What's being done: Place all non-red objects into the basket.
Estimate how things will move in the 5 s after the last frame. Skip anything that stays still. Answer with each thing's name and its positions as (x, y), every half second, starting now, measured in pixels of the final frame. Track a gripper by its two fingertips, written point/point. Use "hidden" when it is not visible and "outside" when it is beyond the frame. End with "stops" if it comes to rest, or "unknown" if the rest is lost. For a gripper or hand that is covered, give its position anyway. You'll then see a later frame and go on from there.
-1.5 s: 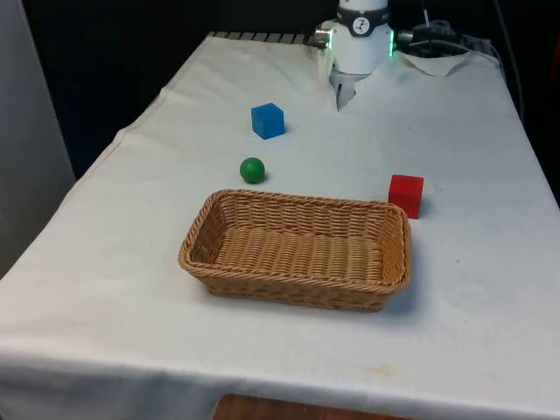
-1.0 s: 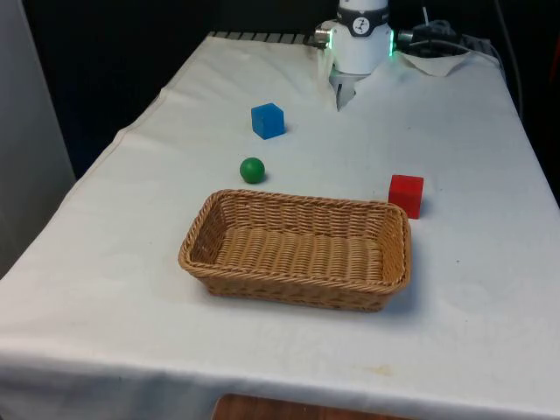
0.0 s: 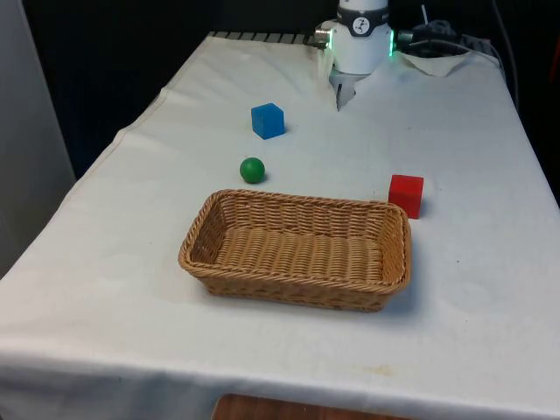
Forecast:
robot gripper: outside outside outside outside outside outside outside (273, 24)/(323, 31) (274, 29)/(321, 38) (270, 40)/(314, 50) (265, 57)/(306, 68)

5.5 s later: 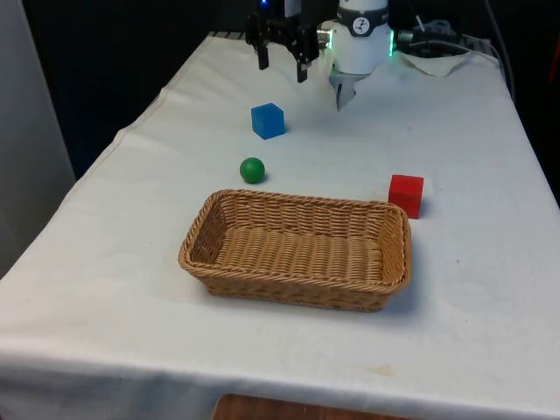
robot gripper: (263, 68)/(301, 81) (265, 83)/(300, 96) (255, 87)/(288, 101) (247, 91)/(278, 106) (247, 96)/(276, 113) (250, 99)/(277, 116) (254, 102)/(277, 120) (257, 107)/(277, 124) (260, 112)/(277, 128) stops

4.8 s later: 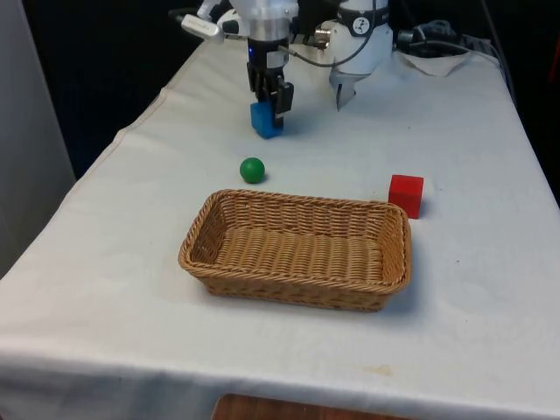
blue cube: (267, 119) (270, 113) (277, 105) (275, 103) (271, 107) (265, 116) (258, 123) (251, 128) (252, 144) (253, 161) (256, 188)
robot gripper: (262, 111)/(278, 127) (265, 107)/(283, 123) (270, 99)/(290, 115) (268, 96)/(288, 113) (265, 100)/(286, 117) (259, 110)/(280, 128) (251, 116)/(274, 136) (242, 121)/(269, 140) (242, 136)/(270, 157) (242, 152)/(272, 174) (245, 179)/(276, 201)

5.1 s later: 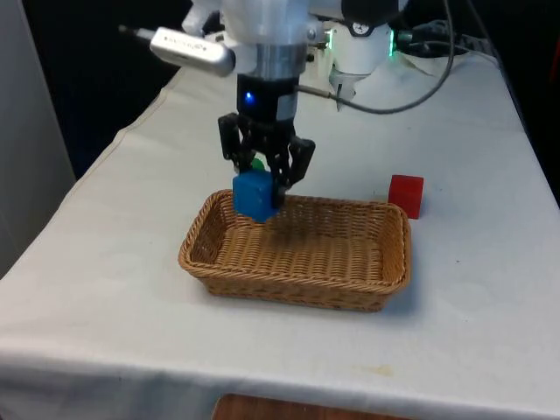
blue cube: (257, 195) (262, 228) (263, 240) stops
robot gripper: (246, 186)/(277, 207) (249, 218)/(281, 241) (242, 226)/(296, 249) (240, 203)/(296, 225) (239, 164)/(297, 182) (238, 136)/(297, 151) (233, 124)/(290, 136) (229, 119)/(285, 127) (226, 114)/(280, 119) (225, 117)/(278, 122) (223, 123)/(277, 128)

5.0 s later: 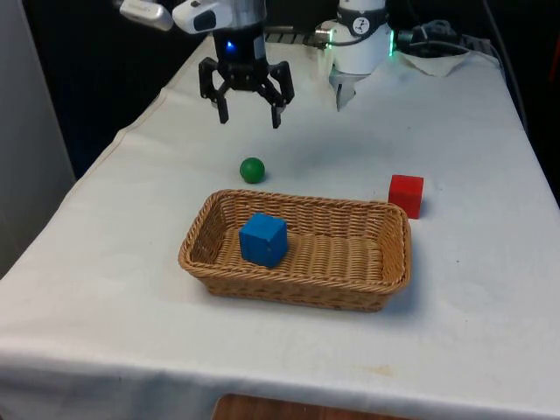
green ball: (252, 170) (252, 170) (252, 170) (252, 170) (251, 170) (247, 169) (252, 158) (258, 144) (268, 136) (293, 150) (318, 169)
robot gripper: (223, 123)/(277, 128) (223, 138)/(275, 143) (223, 154)/(273, 158) (224, 168)/(272, 173) (230, 177)/(265, 181) (233, 178)/(261, 181) (238, 169)/(266, 171) (245, 156)/(274, 158) (254, 149)/(285, 150) (278, 165)/(310, 165) (302, 184)/(336, 185)

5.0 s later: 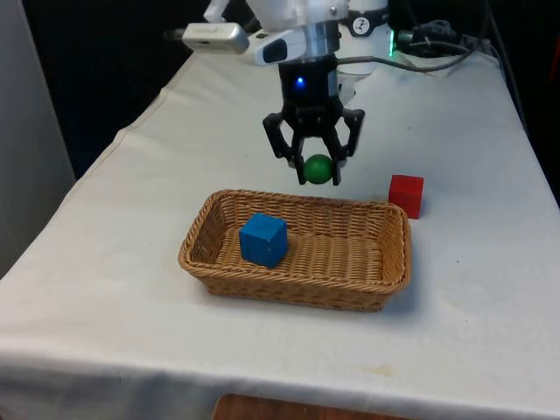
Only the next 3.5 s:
green ball: (318, 169) (332, 212) (332, 219) (332, 227) stops
robot gripper: (302, 184)/(336, 185) (315, 225)/(350, 228) (308, 230)/(355, 234) (300, 235)/(361, 240) (299, 213)/(366, 216) (301, 172)/(370, 171) (304, 130)/(373, 127) (304, 95)/(374, 88)

